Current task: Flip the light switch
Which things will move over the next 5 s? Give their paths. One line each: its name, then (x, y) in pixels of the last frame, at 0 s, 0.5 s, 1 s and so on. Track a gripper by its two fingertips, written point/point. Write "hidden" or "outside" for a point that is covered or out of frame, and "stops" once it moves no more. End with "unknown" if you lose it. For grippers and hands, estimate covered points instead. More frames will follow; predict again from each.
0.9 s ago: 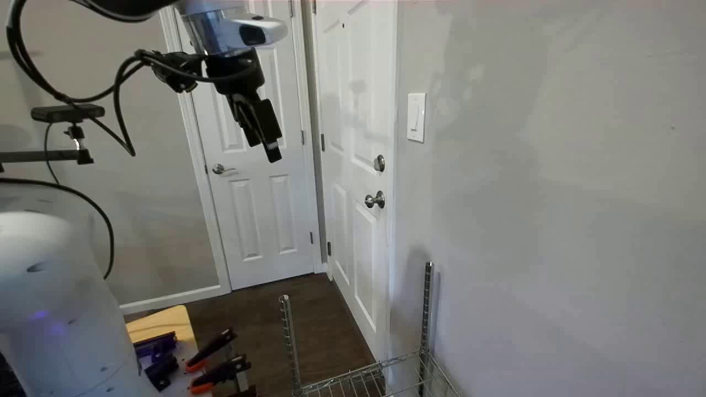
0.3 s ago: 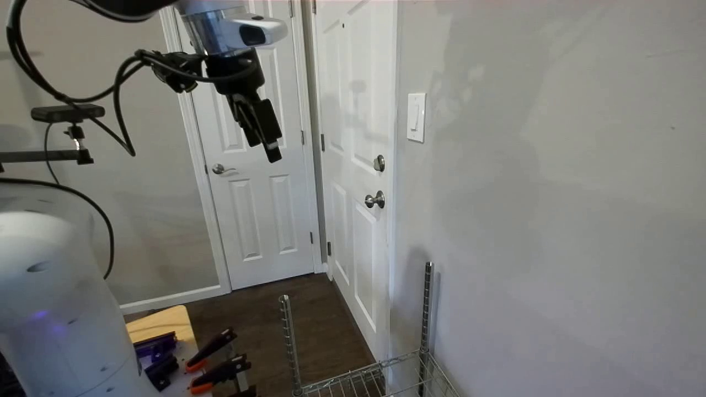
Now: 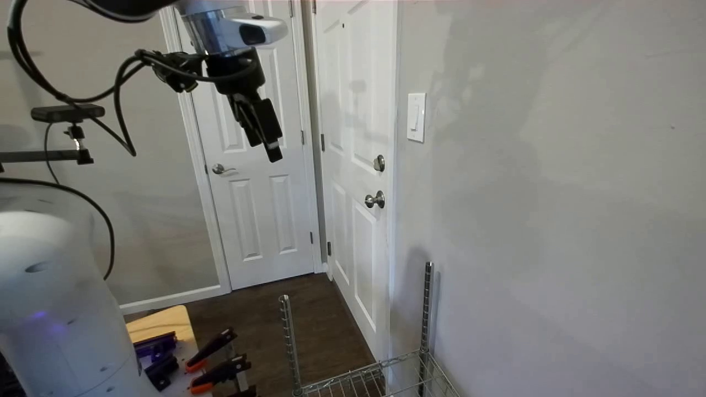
gripper: (276, 160)/(258, 146) (286, 162)/(270, 151) (312, 165)/(299, 155) (343, 155)/(334, 147) (354, 153)/(349, 146) (350, 156)/(345, 148) (351, 158)/(346, 150) (356, 153)/(351, 145) (376, 145)/(370, 138) (393, 141)/(386, 135) (399, 140)/(393, 134)

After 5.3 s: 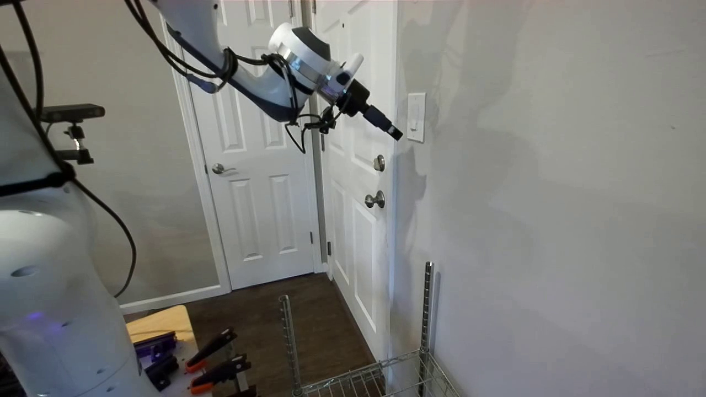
gripper: (400, 137)/(393, 131) (408, 134)/(401, 128) (416, 134)/(409, 127) (418, 133)/(412, 125) (423, 138)/(417, 129) (425, 140)/(420, 130) (411, 143)/(408, 132) (395, 139)/(393, 128) (399, 144)/(396, 134) (411, 137)/(407, 127) (424, 141)/(420, 131)

